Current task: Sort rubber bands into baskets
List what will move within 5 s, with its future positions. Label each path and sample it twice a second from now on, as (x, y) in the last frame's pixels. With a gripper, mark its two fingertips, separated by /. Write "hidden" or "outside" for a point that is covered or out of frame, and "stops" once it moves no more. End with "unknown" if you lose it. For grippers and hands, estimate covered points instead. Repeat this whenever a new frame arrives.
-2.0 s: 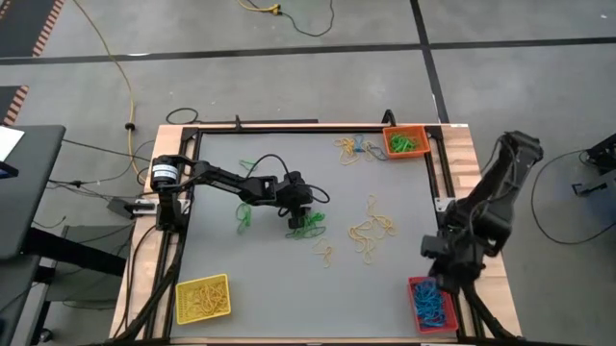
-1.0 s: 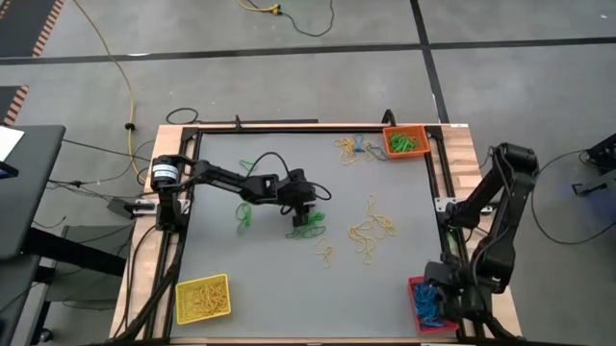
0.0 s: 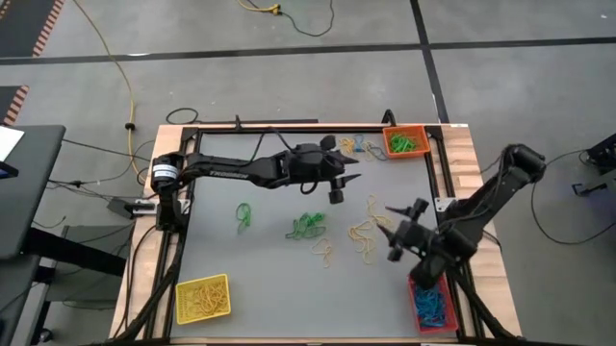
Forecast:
robot's left gripper: (358, 163)/(360, 174) (368, 147)/(370, 160) (361, 124)/(366, 137) (345, 132)/(348, 143) (314, 154)/(316, 164) (330, 144)/(333, 154) (337, 100)/(342, 109) (316, 74)/(323, 82) (281, 86)/(287, 94) (272, 103)/(277, 110) (272, 122)/(276, 129)
robot's right gripper: (377, 223)/(385, 206) (378, 169)/(394, 158) (383, 139)/(401, 131) (365, 154)/(377, 139) (368, 173)/(378, 158) (344, 160)/(354, 146) (340, 115)/(354, 102) (354, 91)/(371, 78) (370, 84)/(386, 68) (393, 90)/(405, 74) (377, 122)/(385, 107)

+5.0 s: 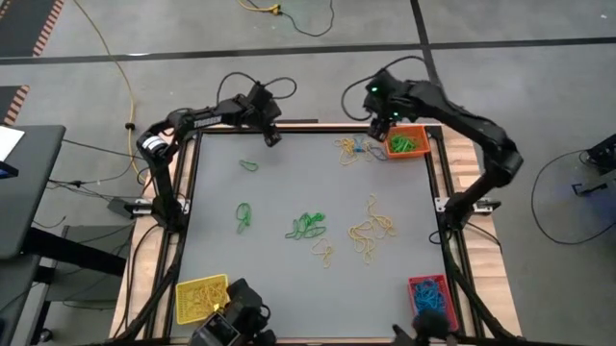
blue rubber band: (358, 141) hidden hidden hidden hidden (358, 138) hidden hidden hidden (429, 292) (423, 306)
robot's left gripper: (272, 122)/(276, 129) (272, 144)/(276, 151) (281, 152)/(284, 160) (294, 157)/(296, 165) (294, 156)/(296, 165) (294, 156)/(297, 164) (300, 159)/(302, 167) (312, 155)/(314, 164) (319, 158)/(322, 166) (321, 163)/(324, 171) (323, 165)/(325, 174)
robot's right gripper: (377, 122)/(385, 107) (360, 137)/(368, 125) (351, 140)/(359, 130) (351, 142)/(361, 134) (356, 139)/(356, 139) (361, 126)/(361, 126) (381, 133)/(381, 133) (412, 189)/(412, 189) (421, 240)/(421, 240) (424, 277)/(424, 277) (428, 298)/(428, 297)

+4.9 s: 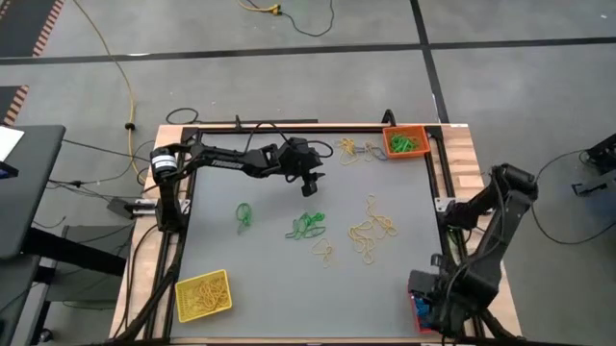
robot's right gripper: (426, 295)/(426, 294) (429, 298)/(429, 297) (421, 297)/(427, 284) (384, 263)/(391, 248) (362, 204)/(371, 190) (363, 155)/(372, 143) (356, 141)/(364, 129) (357, 148)/(363, 137) (357, 150)/(361, 143) (360, 138)/(360, 138) (356, 152)/(360, 146)

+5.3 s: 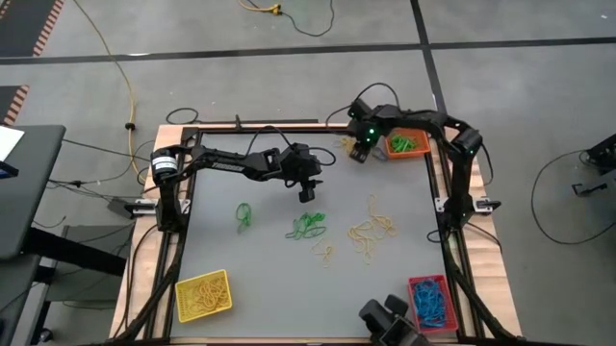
blue rubber band: hidden hidden hidden hidden hidden (427, 286) (423, 305) (424, 303) (426, 292) hidden hidden
robot's right gripper: (359, 151)/(363, 145) (361, 147)/(361, 147) (359, 135)/(359, 135) (377, 148)/(378, 148) (402, 207)/(402, 207) (416, 258)/(416, 257) (425, 292)/(425, 292) (428, 308)/(428, 307) (427, 317)/(433, 310) (411, 298)/(420, 288) (378, 257)/(387, 245)

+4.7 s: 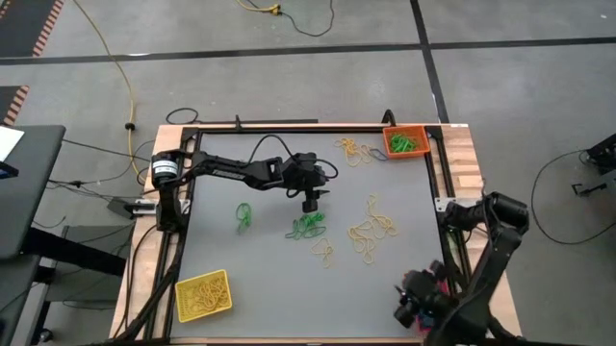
robot's left gripper: (329, 181)/(329, 191) (329, 181)/(329, 191) (328, 182)/(328, 191) (321, 186)/(321, 196) (314, 190)/(314, 199) (314, 190)/(314, 199) (314, 190)/(314, 199) (316, 190)/(316, 199) (316, 189)/(316, 199) (317, 191)/(317, 200) (320, 196)/(320, 206)
robot's right gripper: (396, 284)/(405, 272) (369, 236)/(379, 225) (362, 193)/(370, 183) (364, 171)/(369, 159) (370, 163)/(373, 152) (370, 153)/(372, 143) (379, 156)/(381, 149) (378, 147)/(378, 147) (376, 159)/(376, 159) (380, 211)/(380, 211) (403, 272)/(403, 272)

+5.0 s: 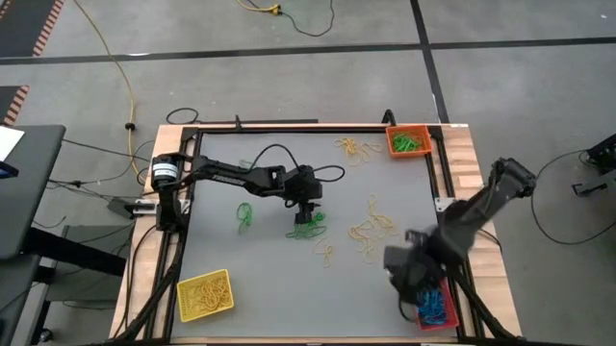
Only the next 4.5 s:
robot's left gripper: (320, 196)/(320, 206) (326, 213)/(324, 222) (325, 240)/(321, 250) (316, 256)/(312, 266) (319, 273)/(315, 283) (308, 270)/(304, 280) (307, 261)/(305, 271) (306, 256)/(304, 266) (312, 257)/(308, 267) (316, 246)/(312, 256)
robot's right gripper: (403, 272)/(403, 272) (424, 308)/(424, 308) (439, 316)/(440, 315) (437, 319)/(440, 315) (435, 316)/(441, 306) (428, 300)/(435, 289) (396, 273)/(403, 262) (352, 257)/(358, 245) (339, 242)/(344, 230) (340, 238)/(346, 226)

